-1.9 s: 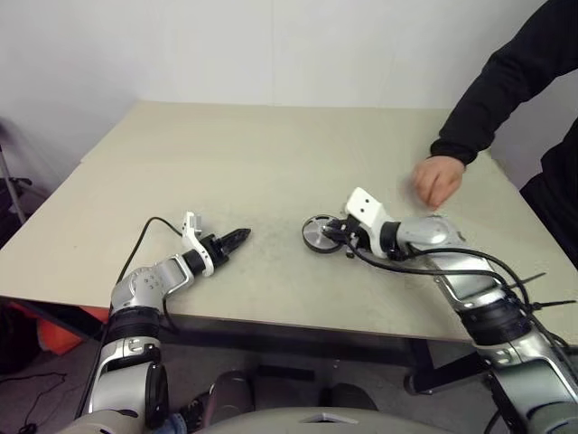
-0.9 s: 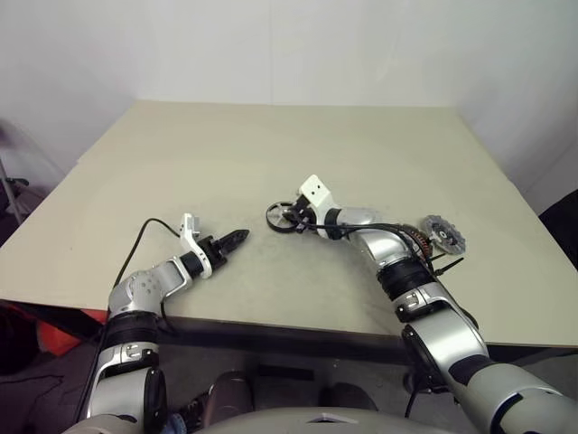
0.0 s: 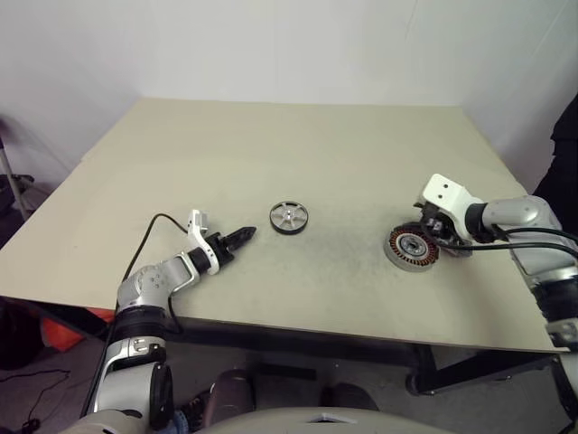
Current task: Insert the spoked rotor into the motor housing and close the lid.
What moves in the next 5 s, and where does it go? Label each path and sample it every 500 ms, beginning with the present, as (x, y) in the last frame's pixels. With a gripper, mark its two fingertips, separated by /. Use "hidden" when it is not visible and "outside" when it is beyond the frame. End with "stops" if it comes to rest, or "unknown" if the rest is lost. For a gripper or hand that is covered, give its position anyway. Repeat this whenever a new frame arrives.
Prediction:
right gripper: (419, 224)/(415, 205) (414, 232)/(422, 210) (411, 250)/(424, 226) (410, 246)/(422, 224) (407, 239)/(419, 218) (408, 241)/(419, 220) (416, 243)/(429, 223) (424, 252)/(434, 230) (430, 262)/(435, 238) (419, 272)/(421, 244) (412, 279)/(412, 245)

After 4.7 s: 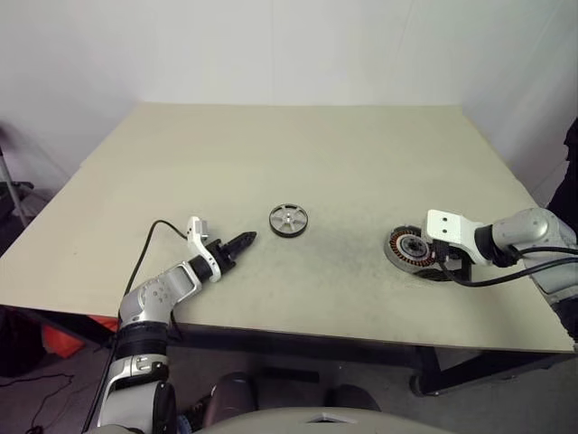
spoked metal rotor: (288, 221) (288, 221) (286, 221) (285, 221) (283, 221) (283, 221) (281, 220) (277, 218) (281, 217) (291, 216) (300, 217)
motor housing with copper coils: (411, 250) (411, 250) (408, 249) (397, 246) (382, 242) (346, 247) (322, 249) (311, 247) (312, 246) (321, 246) (328, 247)
round gray motor lid: (449, 237) (449, 237) (446, 237) hidden hidden hidden hidden (351, 245) (355, 244) (363, 242) (369, 242)
left gripper: (256, 232)/(253, 238) (256, 232)/(253, 238) (255, 233)/(251, 239) (253, 234)/(249, 239) (251, 234)/(247, 240) (251, 234)/(247, 240) (251, 234)/(247, 240) (250, 235)/(246, 240) (252, 228)/(248, 236) (266, 219)/(260, 229) (289, 218)/(283, 227)
right gripper: (413, 274)/(415, 245) (411, 282)/(410, 245) (408, 281)/(407, 244) (398, 272)/(396, 242) (386, 266)/(383, 240) (348, 270)/(347, 244) (327, 270)/(325, 243) (321, 266)/(322, 232) (309, 252)/(312, 217) (307, 241)/(314, 207) (310, 238)/(319, 205)

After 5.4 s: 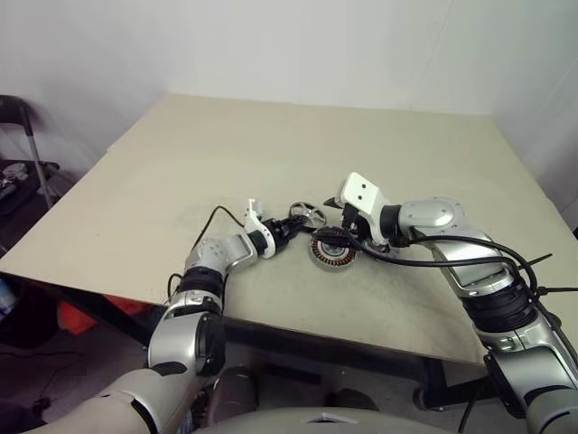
spoked metal rotor: (307, 217) (308, 216) (312, 215) (316, 214) (325, 227) (330, 241) (333, 247) (329, 243) (326, 241) (322, 246) (321, 248)
motor housing with copper coils: (333, 249) (333, 248) (331, 251) (328, 255) (327, 255) (326, 254) (326, 254) (324, 253) stops
round gray motor lid: (374, 242) (376, 242) (372, 241) (367, 239) (365, 238) (364, 238) (364, 238) (362, 238) stops
left gripper: (307, 217)/(301, 226) (308, 215)/(303, 223) (310, 215)/(306, 222) (313, 215)/(309, 222) (321, 222)/(316, 230) (324, 230)/(318, 239) (301, 225)/(295, 236) (290, 225)/(284, 233) (286, 230)/(281, 236) (284, 233)/(280, 238) (282, 233)/(279, 238)
right gripper: (312, 236)/(323, 203) (320, 231)/(332, 198) (344, 245)/(357, 213) (372, 265)/(387, 233) (372, 265)/(387, 233) (373, 265)/(387, 233) (363, 255)/(378, 222) (332, 247)/(346, 216) (326, 240)/(339, 209) (323, 245)/(336, 214) (317, 248)/(330, 218)

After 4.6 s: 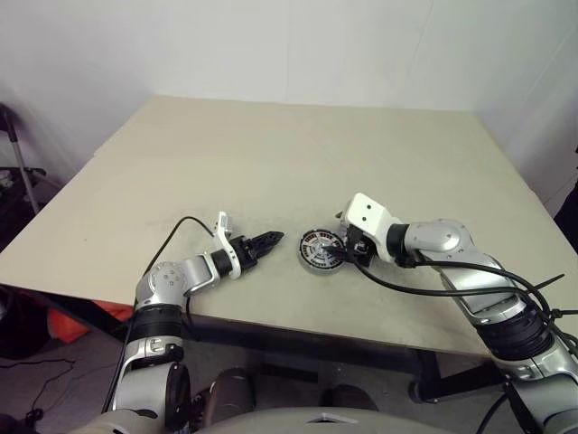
spoked metal rotor: (322, 248) (321, 248) (322, 248) (320, 248) (314, 245) (307, 242) (301, 231) (305, 230) stops
motor housing with copper coils: (322, 252) (322, 252) (322, 252) (320, 251) (314, 248) (307, 245) (301, 234) (305, 233) stops
round gray motor lid: (359, 238) (359, 238) (359, 238) (357, 237) (353, 238) (349, 239) (345, 246) (348, 248) (353, 249) (353, 244) (351, 238)
right gripper: (322, 248)/(335, 216) (316, 248)/(329, 218) (321, 242)/(334, 210) (350, 268)/(350, 232) (338, 265)/(338, 231) (326, 261)/(326, 229) (312, 250)/(315, 222) (328, 262)/(329, 235) (360, 252)/(362, 253) (354, 246)/(356, 253) (340, 232)/(342, 242)

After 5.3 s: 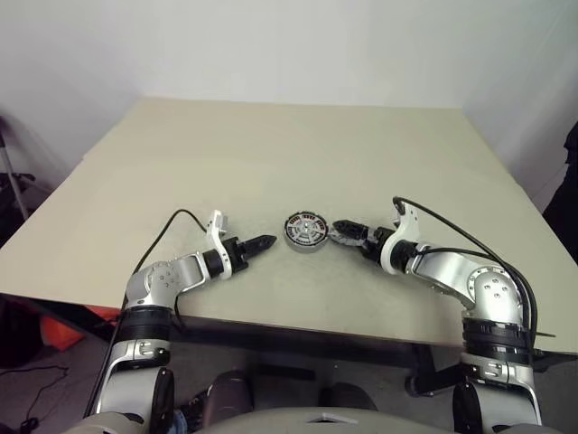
round gray motor lid: (350, 234) (330, 242) (314, 248) (312, 248) (312, 248) (310, 234) (308, 220) stops
left gripper: (277, 237)/(273, 242) (279, 238)/(275, 243) (277, 237)/(273, 243) (274, 239)/(270, 243) (269, 238)/(266, 242) (272, 242)/(268, 246) (274, 245)/(271, 250) stops
right gripper: (332, 224)/(334, 236) (299, 214)/(304, 224) (288, 236)/(301, 221) (288, 250)/(307, 220) (294, 261)/(311, 229) (294, 242)/(311, 216) (293, 222)/(311, 202) stops

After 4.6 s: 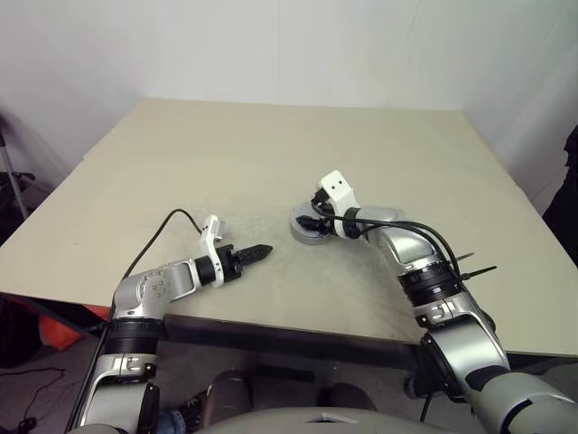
left gripper: (273, 247)/(269, 251) (273, 248)/(270, 252) (274, 248)/(270, 252) (274, 247)/(270, 252) (274, 247)/(270, 251) (274, 247)/(270, 251) (274, 247)/(270, 251) (274, 247)/(270, 251) (274, 247)/(270, 251) (282, 229)/(278, 235) (310, 198)/(305, 205)

